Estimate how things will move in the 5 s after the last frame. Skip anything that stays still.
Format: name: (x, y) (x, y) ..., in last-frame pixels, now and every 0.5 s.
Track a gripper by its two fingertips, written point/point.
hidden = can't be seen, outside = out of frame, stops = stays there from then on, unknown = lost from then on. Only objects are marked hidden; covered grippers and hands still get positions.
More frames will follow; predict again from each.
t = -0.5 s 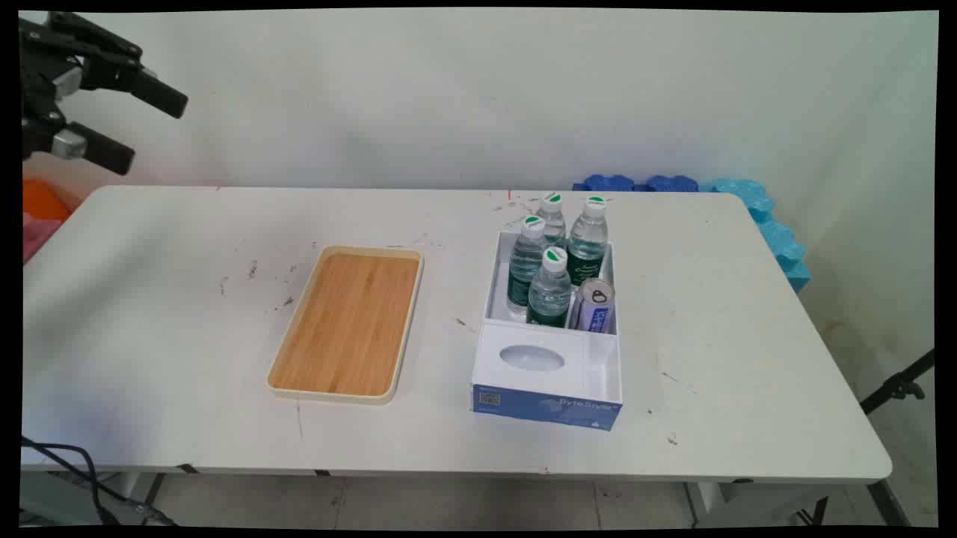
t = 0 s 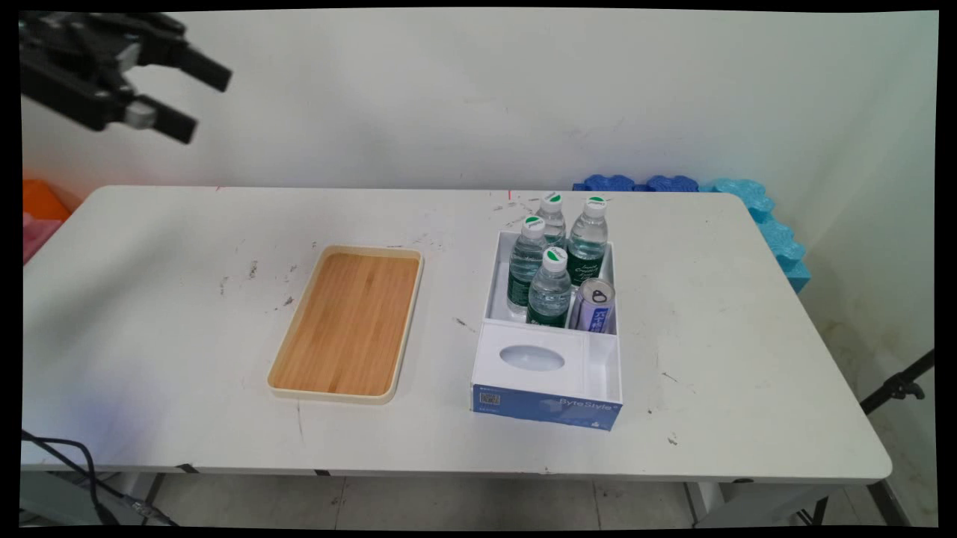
water bottle with green label: (526, 269) (526, 269) (526, 269) (526, 269) (526, 269) (526, 269) (526, 269) (526, 269) (528, 271) (523, 253) (504, 215)
gripper: (191, 131)/(227, 81) (294, 150)/(307, 101) (390, 172)/(384, 125) (444, 216)/(439, 169) (477, 248)/(477, 201) (494, 271)/(499, 223) (508, 281)/(512, 233) (520, 285)/(522, 238) (529, 278)/(528, 244) (525, 259)/(523, 225) (504, 223)/(501, 190)

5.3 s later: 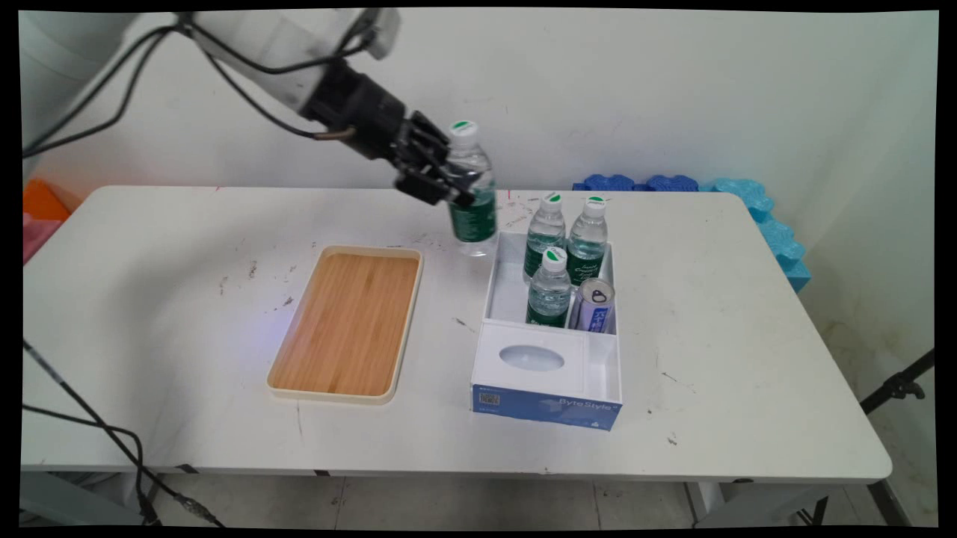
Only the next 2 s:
water bottle with green label: (471, 193) (406, 210) (375, 257) (367, 301) (362, 324)
gripper: (471, 200)/(467, 167) (404, 220)/(402, 181) (371, 267)/(369, 230) (364, 311)/(363, 275) (357, 341)/(357, 302)

